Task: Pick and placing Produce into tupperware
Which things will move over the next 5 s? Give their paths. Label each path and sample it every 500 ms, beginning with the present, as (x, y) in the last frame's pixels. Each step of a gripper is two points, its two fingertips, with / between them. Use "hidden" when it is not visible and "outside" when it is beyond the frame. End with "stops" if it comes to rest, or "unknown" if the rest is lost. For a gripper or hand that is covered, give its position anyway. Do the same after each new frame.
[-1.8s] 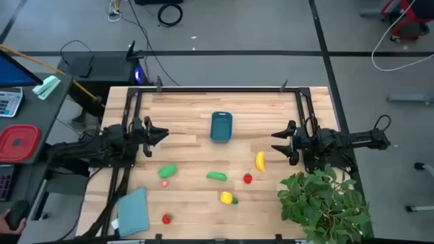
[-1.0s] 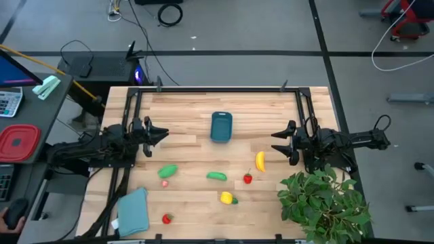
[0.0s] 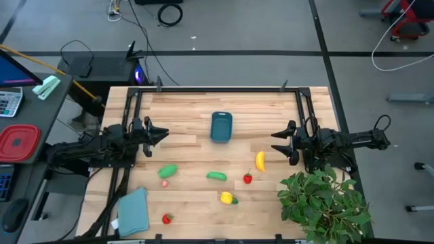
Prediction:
robot's left gripper: (169, 130)/(169, 134) (169, 130)/(169, 134) (169, 130)/(169, 134) (169, 130)/(169, 134) (165, 127)/(165, 131) (152, 128)/(151, 132) (166, 143)/(166, 147) (171, 150)/(171, 156) (166, 163)/(169, 169) (164, 167)/(167, 174) (169, 170)/(172, 178)
robot's right gripper: (271, 146)/(271, 136) (271, 146)/(271, 136) (271, 146)/(271, 136) (271, 145)/(271, 135) (273, 143)/(273, 132) (277, 139)/(276, 127) (279, 122)/(283, 113) stops

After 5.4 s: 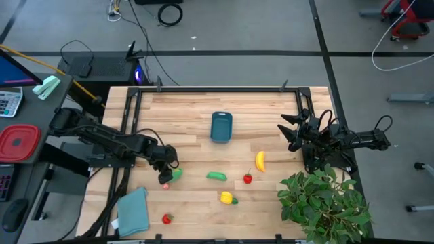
robot's left gripper: (169, 170)/(172, 178) (176, 168)/(178, 178) (172, 169)/(173, 179) (169, 173)/(169, 183) (177, 161)/(172, 169) (179, 159)/(172, 164) (159, 153)/(158, 162) (181, 157)/(183, 167) (179, 165)/(183, 176) (174, 166)/(178, 178) (178, 168)/(181, 180)

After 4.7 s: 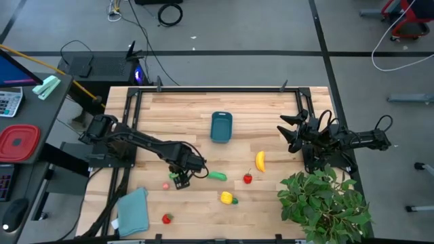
green oval toy gourd: (178, 175) (178, 175) (177, 175) (176, 174) hidden (221, 112) hidden (221, 122) stops
robot's left gripper: (178, 167)/(181, 179) (179, 168)/(181, 180) (178, 169)/(180, 181) (179, 170)/(180, 179) (198, 145)/(197, 156) (223, 107)/(222, 117) (227, 114)/(225, 123) (224, 116)/(223, 126) (225, 116)/(223, 127) (227, 114)/(225, 125) (222, 130)/(220, 143)

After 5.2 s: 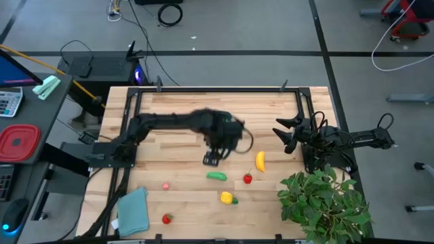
green toy cucumber: (216, 176) (216, 176) (216, 176) (216, 176) (216, 176) (216, 176) (222, 163) (227, 151) hidden hidden (219, 139)
robot's left gripper: (220, 145)/(217, 158) (215, 162)/(212, 173) (218, 169)/(216, 180) (222, 169)/(220, 180) (220, 171)/(219, 182) (220, 172)/(219, 180) (218, 156)/(216, 162) (222, 128)/(221, 133) (228, 141)/(226, 148) (230, 143)/(225, 152) (228, 146)/(225, 155)

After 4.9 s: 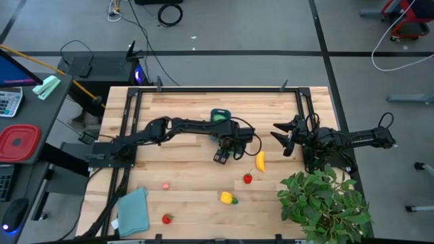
robot's left gripper: (228, 146)/(225, 154) (228, 148)/(225, 153) (230, 142)/(228, 148) (221, 123)/(219, 129) (215, 126)/(214, 132) (214, 123)/(213, 132) (211, 110)/(210, 120) (193, 85)/(194, 96) (167, 70)/(172, 82) (163, 66)/(168, 76) (162, 70)/(166, 80)
robot's right gripper: (271, 132)/(273, 125) (270, 133)/(273, 126) (270, 133)/(273, 126) (270, 133)/(273, 126) (270, 134)/(272, 127) (270, 134)/(272, 127) (270, 133)/(272, 127) (277, 129)/(277, 122) (279, 140)/(281, 132) (281, 146)/(287, 141) (288, 139)/(296, 135)

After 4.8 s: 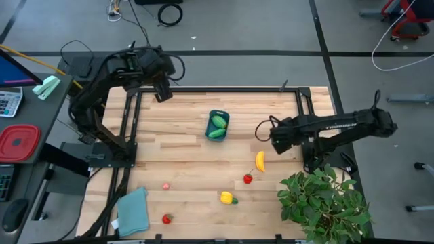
robot's left gripper: (163, 69)/(167, 78) (168, 78)/(171, 87) (173, 82)/(175, 91) stops
robot's right gripper: (287, 142)/(295, 139) (290, 142)/(298, 139) (285, 142)/(292, 141) (277, 140)/(283, 137) (282, 131)/(287, 126) (295, 142)/(299, 135) (289, 144)/(294, 138) (298, 147)/(302, 141) (293, 146)/(298, 140) (292, 143)/(296, 138) (292, 141)/(297, 135)

